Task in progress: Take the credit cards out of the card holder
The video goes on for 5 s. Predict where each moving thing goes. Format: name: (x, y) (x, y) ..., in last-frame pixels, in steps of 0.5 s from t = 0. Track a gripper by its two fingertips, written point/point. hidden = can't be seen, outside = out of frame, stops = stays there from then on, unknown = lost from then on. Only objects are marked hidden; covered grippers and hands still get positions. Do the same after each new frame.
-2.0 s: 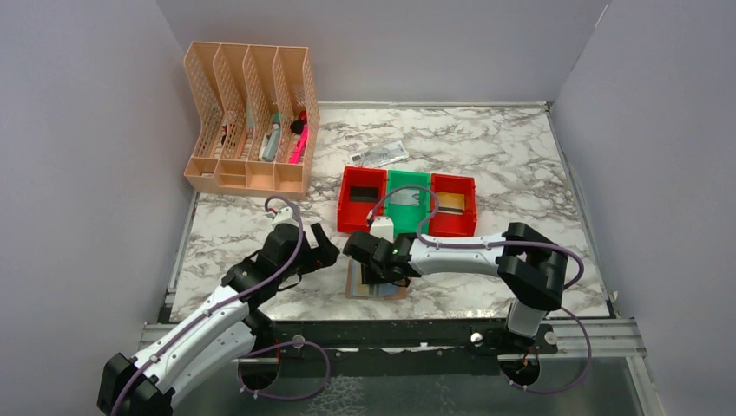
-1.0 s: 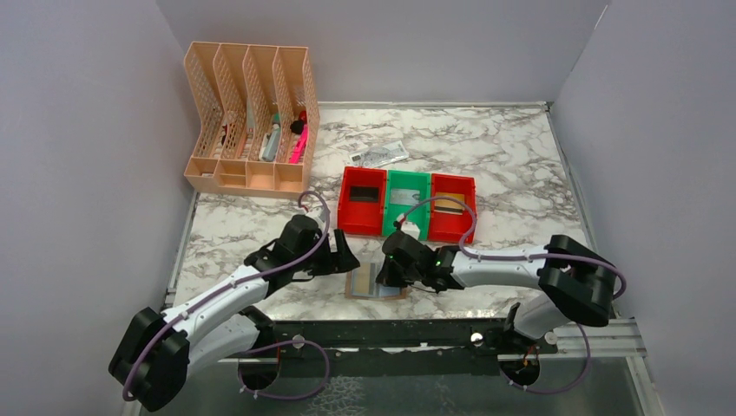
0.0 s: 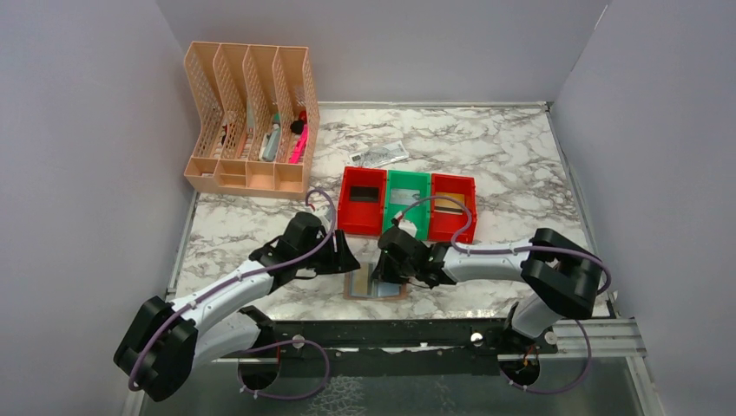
robot's left gripper: (347, 266)/(360, 266) (354, 270)/(367, 270) (360, 273)/(372, 273) stops
robot's right gripper: (373, 277)/(375, 277) (378, 278)/(379, 279) (384, 280)/(384, 280) (391, 276)/(393, 276) (394, 279)/(396, 279) (386, 277)/(388, 277) stops

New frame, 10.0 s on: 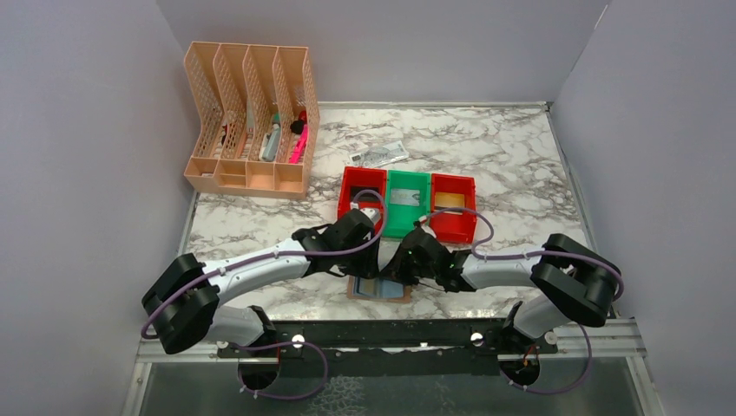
robot's left gripper: (367, 272)/(379, 275) (378, 275)/(390, 278) (384, 274)/(395, 277) (394, 280)/(404, 284) (389, 273)/(401, 277) (380, 271)/(393, 275) (366, 272)/(380, 275) (361, 274)/(375, 277) (361, 277)/(374, 280) (361, 276)/(374, 278) (337, 263)/(353, 263)
robot's right gripper: (381, 275)/(384, 277) (384, 278)/(388, 279) (402, 277)/(408, 280) (424, 271)/(430, 274) (411, 278)/(419, 281) (398, 279)/(407, 281) (396, 284)/(404, 286) (396, 286)/(404, 289) (392, 283)/(400, 286) (380, 274)/(387, 276) (360, 275)/(368, 277)

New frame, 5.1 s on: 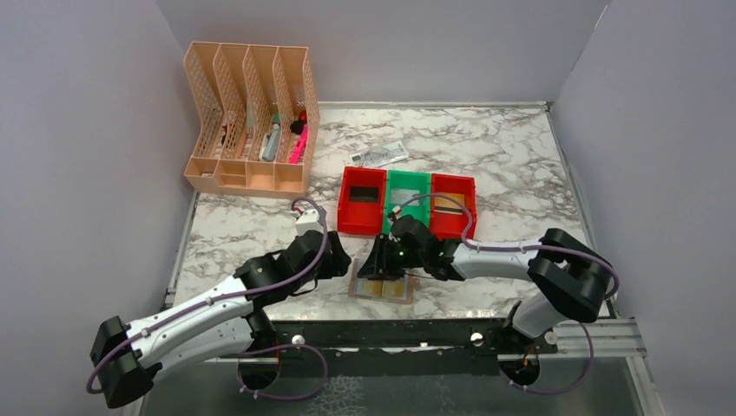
gold credit card: (393, 283) (393, 282) (393, 282) (393, 282) (393, 280) (393, 280) (391, 279) (388, 278) (386, 278) (384, 276) (379, 273)
robot's left gripper: (333, 261)/(350, 260) (364, 264)/(380, 267) (384, 278)/(397, 280) (385, 280)/(398, 282) (386, 280)/(391, 281) (386, 280)/(387, 280) (385, 278)/(385, 278) (380, 276)/(380, 276) (380, 275)/(380, 275) (382, 277)/(386, 277) (380, 274)/(380, 274)
robot's right gripper: (358, 275)/(367, 277) (392, 280)/(399, 282) (400, 284)/(405, 286) (401, 284)/(405, 286) (400, 284)/(404, 286) (400, 284)/(404, 286) (400, 284)/(404, 286) (399, 283)/(404, 285) (390, 273)/(398, 275) (388, 280)/(393, 282) (395, 280)/(401, 283)

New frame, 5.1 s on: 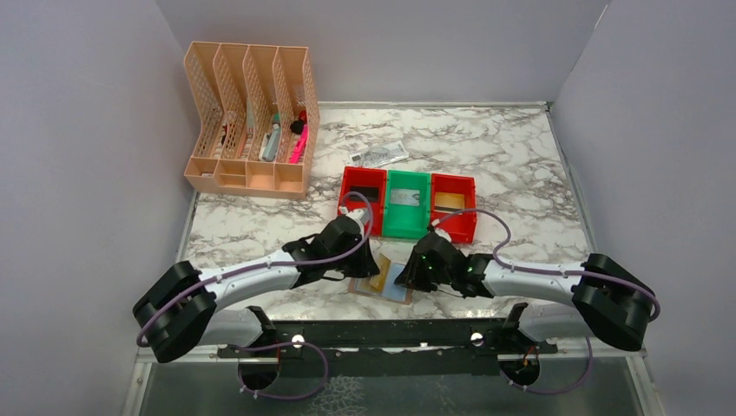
gold credit card: (378, 272) (374, 259) (370, 245) (376, 244) (381, 245) (382, 247) (408, 232) (449, 206) (449, 202) hidden hidden
robot's left gripper: (379, 271)/(379, 271) (368, 250)/(368, 250) (363, 243)/(363, 243) (372, 242)/(372, 242) (376, 245)/(376, 245) (377, 245)/(377, 245) (370, 247)/(378, 248) (325, 223)/(354, 228) (307, 220)/(339, 226) (302, 219)/(334, 224) (298, 217)/(331, 222)
robot's right gripper: (397, 281)/(403, 283) (397, 262)/(414, 264) (396, 247)/(414, 249) (385, 250)/(392, 251) (386, 247)/(387, 247) (386, 250)/(386, 250) (396, 242)/(396, 242) (451, 211)/(451, 211) (458, 205)/(458, 205) stops

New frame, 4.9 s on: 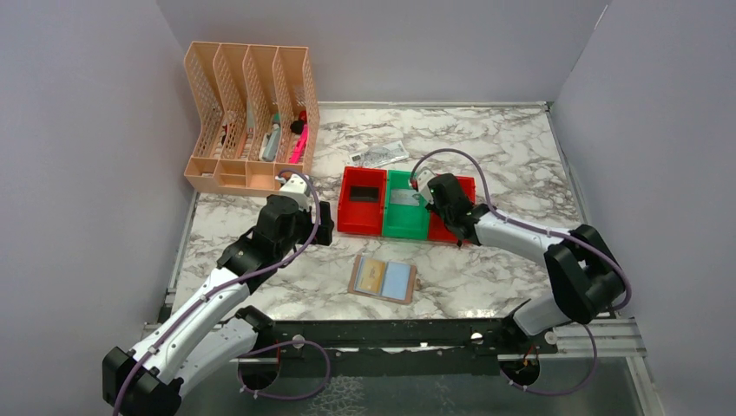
robot's right gripper: (457, 204)/(457, 204) (452, 203)/(452, 203) (448, 203)/(449, 202) (450, 203)/(454, 199) (443, 205)/(449, 204) (446, 227)/(451, 228) (448, 216)/(453, 217) (446, 206)/(452, 208) (447, 199)/(456, 201) (427, 238)/(436, 241) (407, 258)/(415, 259)

